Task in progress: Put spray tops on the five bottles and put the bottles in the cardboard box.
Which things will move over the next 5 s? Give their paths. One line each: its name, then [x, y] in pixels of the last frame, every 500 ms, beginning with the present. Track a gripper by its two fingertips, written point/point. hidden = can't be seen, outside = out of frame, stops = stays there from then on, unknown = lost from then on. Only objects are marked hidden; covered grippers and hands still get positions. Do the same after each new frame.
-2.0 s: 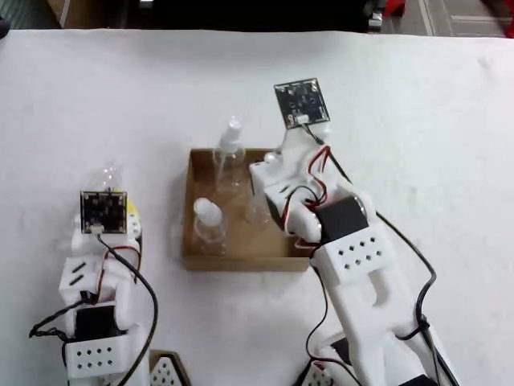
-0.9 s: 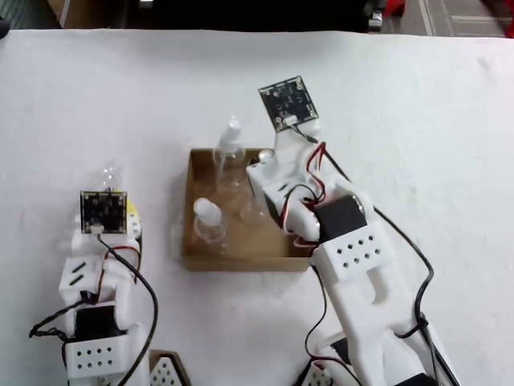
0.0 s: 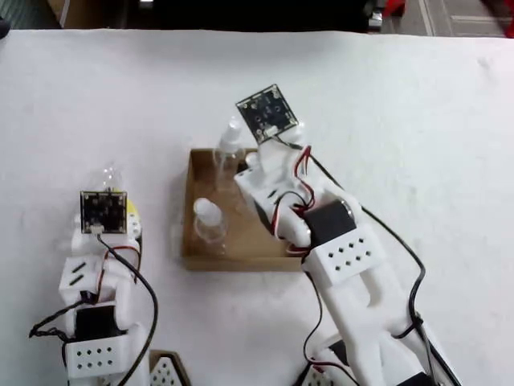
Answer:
left gripper: [108, 188]/[117, 188] [108, 188]/[117, 188] [108, 188]/[117, 188] [92, 186]/[111, 186] [72, 183]/[103, 182] [69, 182]/[102, 186] [70, 181]/[103, 190] [77, 179]/[111, 186] [84, 176]/[122, 180] [90, 174]/[130, 175] [91, 179]/[132, 180]
right gripper: [243, 161]/[267, 150] [243, 160]/[273, 146] [265, 161]/[313, 135] [312, 166]/[358, 155] [363, 172]/[403, 183] [370, 174]/[408, 188] [366, 174]/[402, 187] [362, 174]/[399, 186] [358, 174]/[396, 185] [355, 174]/[394, 183] [355, 174]/[391, 183]

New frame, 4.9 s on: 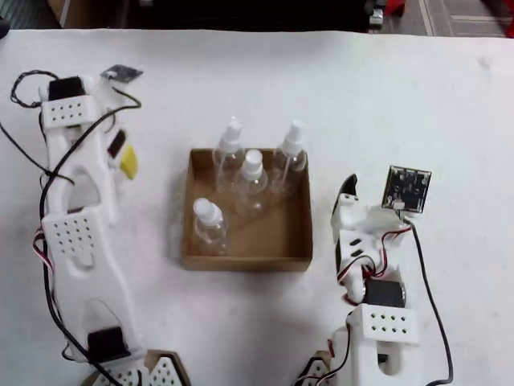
clear bottle without top: [97, 199] [96, 193] [92, 191] [92, 191] [92, 191] [92, 190] [92, 186] [94, 183] [95, 182] [95, 183] [96, 188]
left gripper: [91, 179]/[133, 179] [92, 180]/[131, 182] [95, 179]/[117, 178] [85, 175]/[129, 175] [80, 177]/[137, 180] [80, 182]/[137, 193] [75, 178]/[129, 196] [73, 176]/[125, 194] [77, 178]/[120, 194] [84, 173]/[116, 185] [94, 163]/[124, 177]

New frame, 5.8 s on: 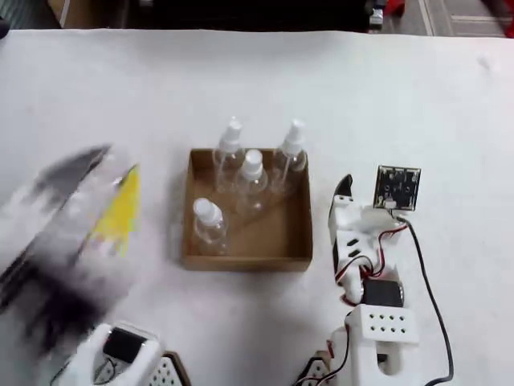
clear bottle without top: [98, 195] [189, 201] [280, 208] [291, 195] [287, 208] [285, 218] [283, 223] [280, 228] stops
left gripper: [110, 146]/[137, 164] [201, 160]/[224, 179] [292, 174]/[310, 195] [292, 158]/[310, 172] [293, 173]/[310, 186] [295, 186]/[311, 199] [292, 188]/[313, 205] [290, 191]/[316, 211] [212, 211]/[249, 234] [134, 231]/[182, 257] [91, 230]/[142, 251]
right gripper: [350, 174]/[384, 183] [356, 172]/[389, 184] [361, 170]/[394, 185] [381, 170]/[413, 187] stops

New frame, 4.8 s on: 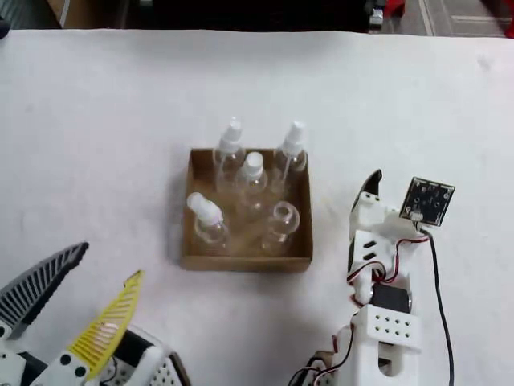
white spray top with tube: [176, 228] [176, 228] [176, 228] [176, 228] [176, 228] [176, 228] [176, 228] [172, 228] [169, 228] [169, 228] [154, 226]
left gripper: [88, 244]/[142, 270] [96, 209]/[142, 221] [109, 200]/[133, 201] [141, 230]/[154, 234] [160, 230]/[169, 232] [164, 230]/[173, 232] [169, 230]/[177, 232] [122, 238]/[131, 239] [130, 242]/[140, 243] [164, 241]/[173, 243] [149, 239]/[158, 240]
right gripper: [381, 169]/[412, 187] [379, 171]/[411, 189] [380, 171]/[411, 189] [379, 171]/[411, 189] [377, 171]/[408, 188] [374, 171]/[405, 187] [371, 171]/[401, 187] stops

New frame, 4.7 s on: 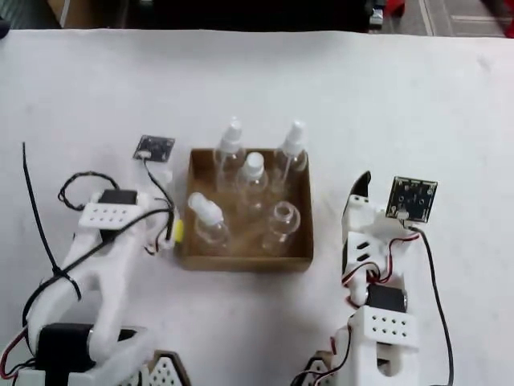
white spray top with tube: [169, 228] [132, 224] [110, 221] [110, 221] [110, 221] [110, 221] [114, 222] [123, 224] [127, 228] [127, 234] [122, 240]
left gripper: [169, 241]/[178, 243] [115, 231]/[125, 232] [78, 216]/[93, 213] [72, 203]/[95, 197] [65, 191]/[98, 180] [65, 193]/[104, 182] [84, 197]/[123, 194] [107, 195]/[145, 202] [104, 211]/[144, 215] [95, 240]/[134, 234] [109, 282]/[149, 279]

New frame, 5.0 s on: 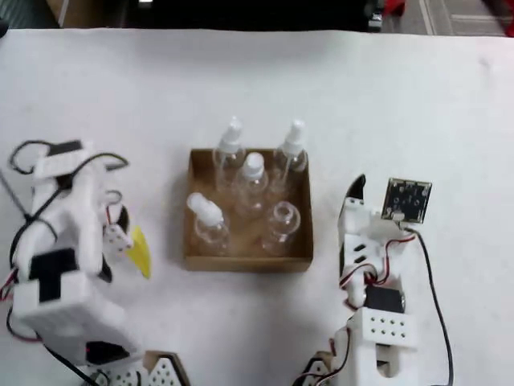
white spray top with tube: [122, 240] [109, 228] [95, 193] [93, 194] [93, 194] [93, 193] [98, 196] [107, 204] [111, 206] [115, 207] [127, 208]
left gripper: [109, 282]/[149, 279] [95, 250]/[130, 245] [69, 203]/[105, 194] [74, 201]/[104, 180] [84, 214]/[98, 183] [84, 216]/[90, 186] [89, 217]/[95, 190] [99, 220]/[106, 192] [99, 219]/[107, 192] [97, 216]/[107, 192] [97, 209]/[116, 198]

